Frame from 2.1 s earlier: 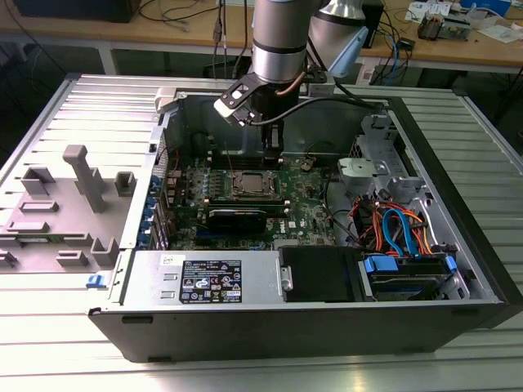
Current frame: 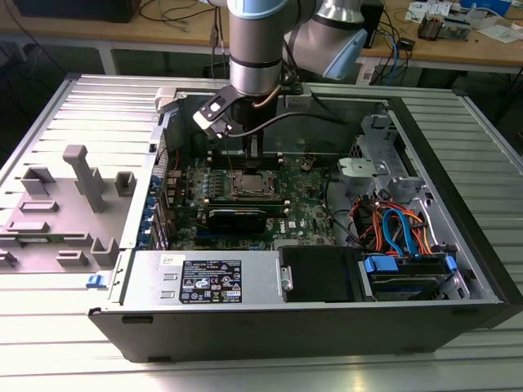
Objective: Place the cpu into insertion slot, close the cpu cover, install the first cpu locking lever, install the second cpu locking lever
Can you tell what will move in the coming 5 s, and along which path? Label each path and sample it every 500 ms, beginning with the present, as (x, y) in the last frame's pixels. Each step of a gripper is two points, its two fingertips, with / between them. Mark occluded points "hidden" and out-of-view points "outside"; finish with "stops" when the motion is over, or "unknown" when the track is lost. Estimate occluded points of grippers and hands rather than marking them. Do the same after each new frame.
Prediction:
gripper: (251, 174)/(251, 173) (246, 176)/(246, 175) (240, 177)/(240, 177) (237, 179)/(237, 179) stops

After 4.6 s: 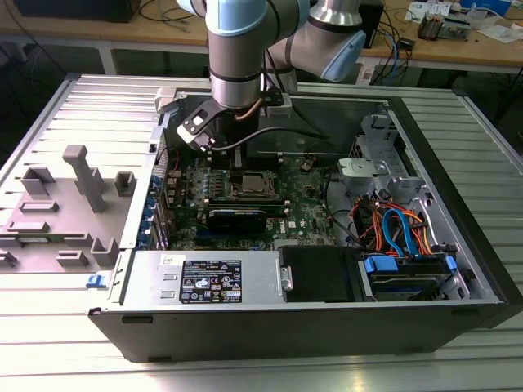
gripper: (236, 182)/(236, 182) (236, 182)/(236, 182) (236, 179)/(236, 179) (244, 179)/(244, 179) (252, 179)/(251, 179) (253, 179)/(253, 179) (253, 179)/(253, 179) (253, 179)/(253, 179) (254, 177)/(253, 177) (254, 167)/(254, 166) (255, 159)/(255, 159)

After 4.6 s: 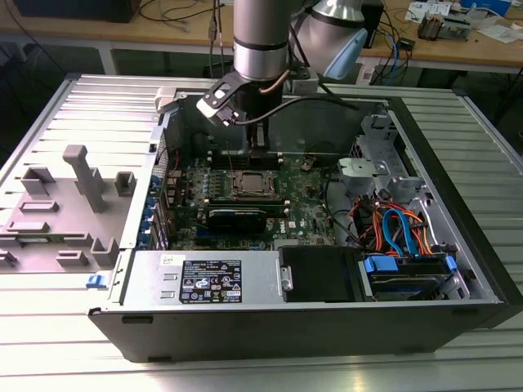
gripper: (254, 165)/(254, 165) (255, 158)/(255, 158) (255, 155)/(255, 155) (256, 155)/(256, 154) (256, 154)/(256, 154) stops

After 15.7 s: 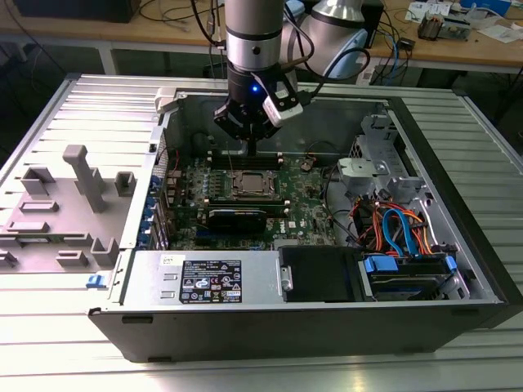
gripper: (251, 154)/(251, 154) (251, 154)/(251, 154) (251, 154)/(251, 154) (248, 154)/(248, 154) (242, 154)/(242, 154) (235, 157)/(234, 157) (227, 158)/(227, 158) (220, 158)/(220, 158) (220, 157)/(220, 157) (220, 155)/(220, 155) (220, 152)/(220, 152)

